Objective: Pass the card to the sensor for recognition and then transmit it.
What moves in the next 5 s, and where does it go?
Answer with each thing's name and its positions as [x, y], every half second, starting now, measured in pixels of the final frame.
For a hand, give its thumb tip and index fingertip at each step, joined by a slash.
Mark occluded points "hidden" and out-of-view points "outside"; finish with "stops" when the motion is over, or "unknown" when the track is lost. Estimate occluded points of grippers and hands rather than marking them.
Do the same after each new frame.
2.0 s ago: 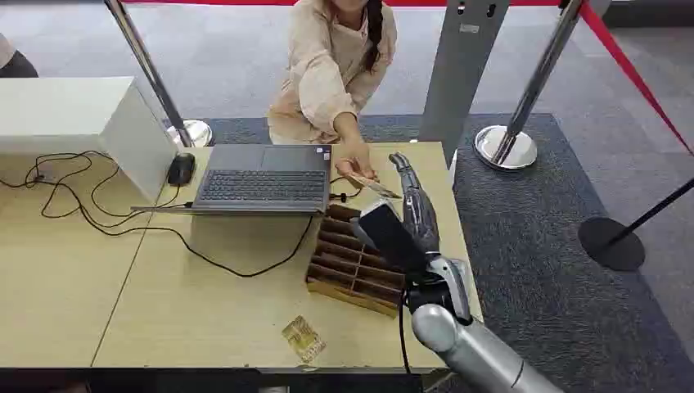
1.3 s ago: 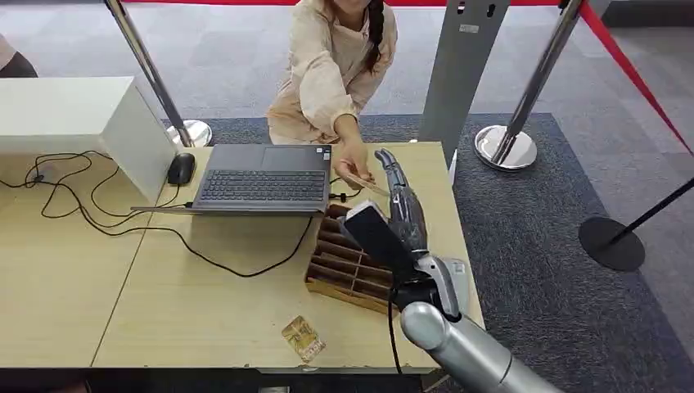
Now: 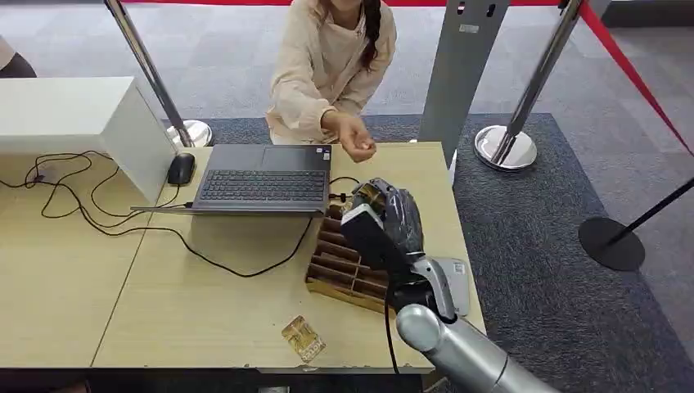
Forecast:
yellow card: [367, 196] [399, 196] [447, 217] [449, 251] [437, 273] [430, 265] [433, 199] [398, 152] [346, 154] [313, 163] [354, 158]
right robot hand: [356, 202]/[365, 186] [391, 192]/[396, 177] [440, 212]/[444, 198] [442, 247]/[445, 233] [428, 268]/[433, 256] [420, 262]/[423, 250] [420, 196]/[424, 183] [385, 149]/[389, 133] [334, 154]/[336, 133] [300, 174]/[299, 143] [297, 209]/[307, 136]
human hand on the left: [373, 144]/[363, 155] [299, 2]/[293, 0] outside [276, 2]/[270, 0] [276, 78]/[284, 86] [296, 139]/[292, 145] [309, 129]/[307, 133] [339, 118]/[341, 125] [335, 142]/[325, 158] [315, 168]/[302, 175] [350, 156]/[352, 166]

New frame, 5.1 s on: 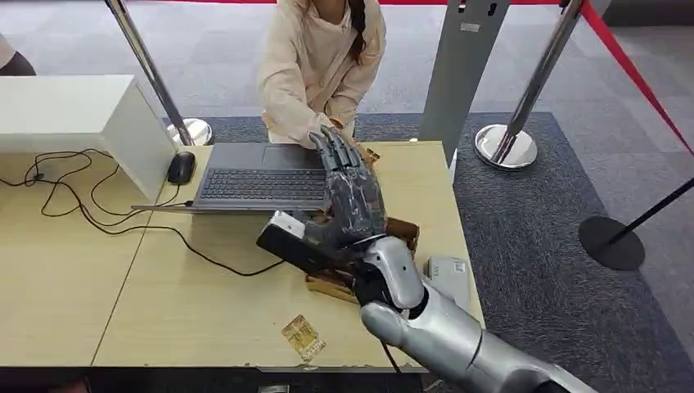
right robot hand: [298, 217]/[311, 134] [346, 249]/[363, 174] [361, 262]/[383, 186] [359, 266]/[380, 191] [358, 269]/[379, 196] [356, 272]/[381, 200] [352, 279]/[386, 206] [354, 275]/[389, 203] [356, 272]/[391, 200] [358, 268]/[394, 198] [360, 265]/[389, 195]
human hand on the left: [360, 152]/[365, 163] [370, 214]/[365, 228] [382, 238]/[378, 250] [304, 164]/[297, 173] [240, 104]/[230, 110] [249, 111]/[241, 118] [295, 139]/[291, 145] stops

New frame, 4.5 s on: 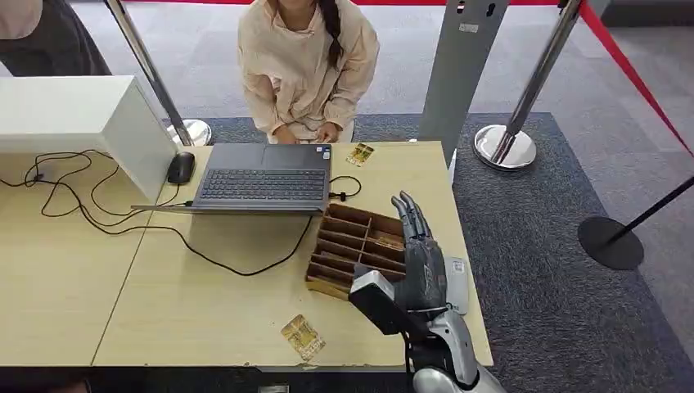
yellow card: [360, 154] [360, 154] [360, 154] [360, 154] [360, 154] [360, 154] [356, 152] [348, 149] stops
yellow card: [386, 240] [386, 240] [386, 240] [386, 240] [386, 240] [386, 240] [382, 237] [376, 232] stops
right robot hand: [358, 268]/[394, 198] [360, 265]/[389, 195] [362, 262]/[384, 193] [365, 260]/[381, 192] [366, 262]/[380, 195] [367, 265]/[380, 198] [370, 260]/[381, 194] [373, 251]/[384, 185] [369, 252]/[379, 185] [368, 250]/[376, 184] [366, 246]/[373, 181]
left robot hand: outside outside outside outside outside outside outside [100, 286]/[118, 297] [120, 318]/[148, 309] [123, 331]/[154, 308] [123, 332]/[153, 293]

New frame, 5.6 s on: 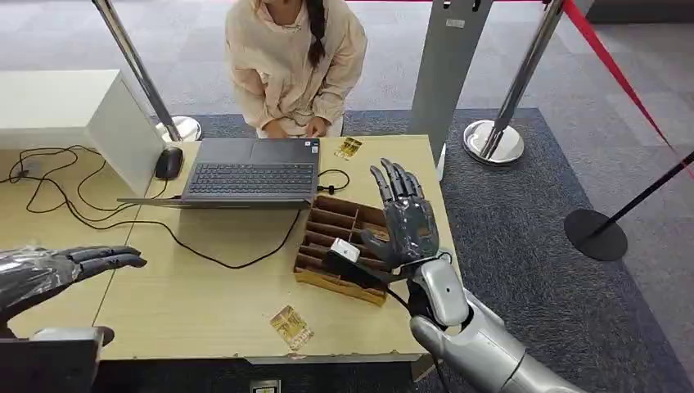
right robot hand: [363, 233]/[372, 167] [359, 230]/[367, 162] [355, 235]/[360, 168] [351, 240]/[354, 174] [350, 245]/[350, 183] [353, 248]/[350, 193] [362, 247]/[359, 199] [369, 246]/[364, 203] [371, 244]/[367, 210] [373, 240]/[371, 219] [373, 240]/[372, 219]
left robot hand: [112, 334]/[145, 262] [113, 338]/[154, 231] [119, 341]/[163, 231] [125, 344]/[171, 231] [132, 348]/[180, 235] [141, 351]/[187, 242] [144, 355]/[191, 246] stops

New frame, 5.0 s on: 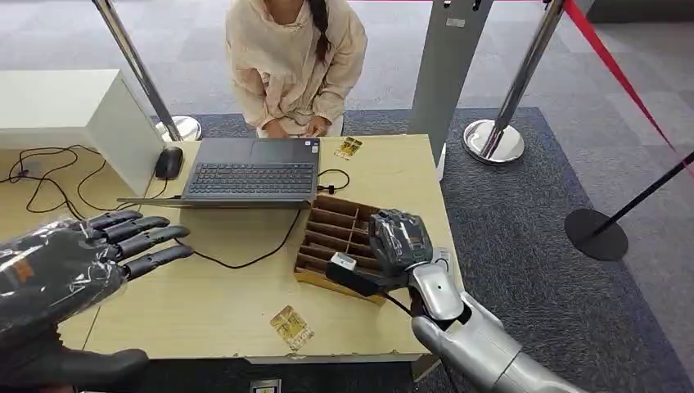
right robot hand: [373, 240]/[372, 219] [374, 249]/[370, 205] [374, 255]/[368, 195] [374, 249]/[369, 199] [376, 240]/[373, 218] [375, 241]/[375, 213] [376, 243]/[375, 210] [376, 243]/[375, 210] [383, 249]/[370, 202] [377, 252]/[364, 210] [371, 255]/[358, 217]
left robot hand: [147, 357]/[193, 251] [147, 357]/[193, 251] [147, 357]/[193, 250] [147, 355]/[193, 249] [147, 354]/[193, 249] [147, 351]/[193, 246] [149, 351]/[193, 246] [149, 348]/[192, 245] [146, 337]/[188, 233] [144, 328]/[184, 223] [142, 319]/[181, 213]

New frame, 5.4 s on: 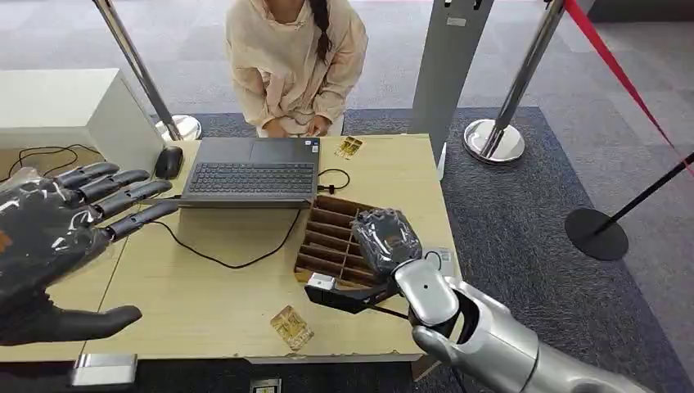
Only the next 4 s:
right robot hand: [367, 257]/[354, 224] [364, 264]/[338, 207] [365, 261]/[345, 204] [363, 256]/[350, 208] [364, 256]/[354, 211] [367, 256]/[358, 213] [369, 256]/[362, 216] stops

